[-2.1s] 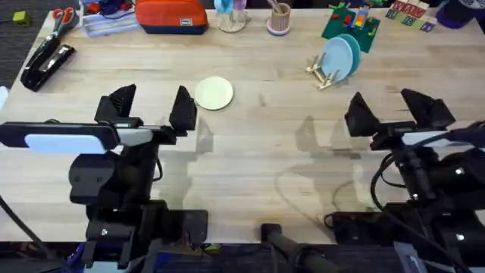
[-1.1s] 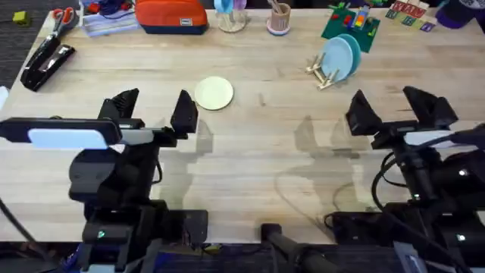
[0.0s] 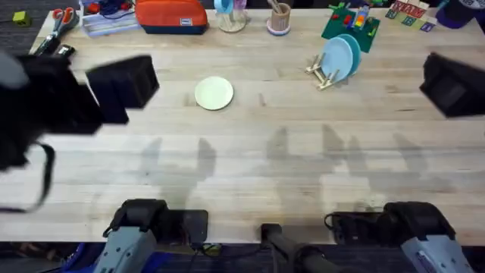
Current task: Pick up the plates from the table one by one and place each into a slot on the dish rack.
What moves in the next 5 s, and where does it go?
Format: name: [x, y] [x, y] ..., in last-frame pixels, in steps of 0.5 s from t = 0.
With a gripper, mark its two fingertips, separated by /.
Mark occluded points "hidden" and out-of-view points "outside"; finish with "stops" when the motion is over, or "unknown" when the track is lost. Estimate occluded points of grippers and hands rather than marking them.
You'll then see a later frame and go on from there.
robot's left gripper: [67, 56]/[137, 57] [82, 26]/[147, 25] [95, 31]/[155, 31] [124, 31]/[125, 31] [137, 35]/[137, 35] [158, 41]/[158, 41] [175, 48]/[175, 48] [183, 56]/[183, 56] [189, 70]/[189, 70] [196, 84]/[196, 84] [198, 85]/[198, 85]
robot's right gripper: [438, 55]/outside [420, 46]/[483, 43] [408, 45]/[467, 43] [409, 40]/[469, 37] [409, 38]/[469, 36] stops

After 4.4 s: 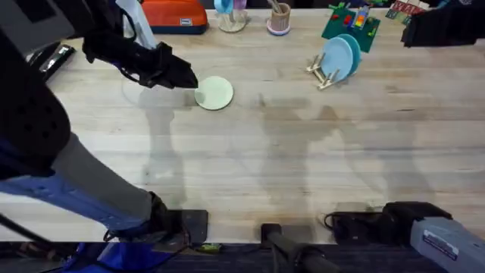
robot's left gripper: [195, 83]/[195, 83] [198, 85]/[198, 85] [198, 83]/[198, 83] [202, 90]/[202, 90] stops
robot's right gripper: [410, 35]/[470, 33] [410, 35]/[470, 33] [410, 35]/[470, 33] [410, 35]/[470, 33] [410, 35]/[470, 33] [345, 27]/[376, 37] [267, 39]/[293, 52] [231, 67]/[256, 78] [213, 75]/[237, 87] [205, 77]/[230, 89] [217, 84]/[221, 86]

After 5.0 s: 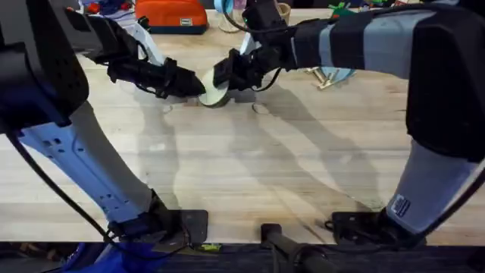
small cream plate: [214, 86] [213, 86] [206, 91] [226, 75] [247, 59] [301, 41] [343, 37] [359, 38] [361, 33] [353, 34] [344, 39]
robot's left gripper: [203, 89]/[203, 89] [203, 89]/[203, 89] [194, 83]/[194, 83] [171, 67]/[171, 67] [155, 77]/[155, 77] [149, 85]/[149, 85] [148, 88]/[152, 88] [120, 82]/[165, 85] [116, 83]/[162, 86] stops
robot's right gripper: [217, 84]/[221, 86] [217, 84]/[217, 84] [212, 89]/[212, 89] [216, 82]/[216, 82] [247, 61]/[247, 61] [316, 34]/[316, 34] [356, 38]/[356, 38] [366, 37]/[366, 36] [369, 25]/[369, 25] [364, 27]/[364, 27] [350, 37]/[350, 37]

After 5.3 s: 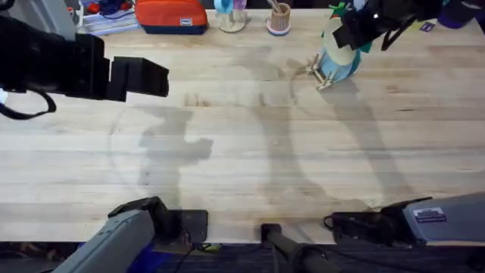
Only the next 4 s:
small cream plate: [340, 42] [334, 52] [331, 59] [329, 63] [328, 65] stops
robot's right gripper: [345, 39]/[345, 39] [338, 49]/[338, 49] [334, 55]/[334, 55] [332, 60]/[333, 59] [330, 61]/[334, 58] [333, 44]/[341, 39] [357, 23]/[373, 13] [375, 30]/[412, 9] [403, 39]/[473, 2]

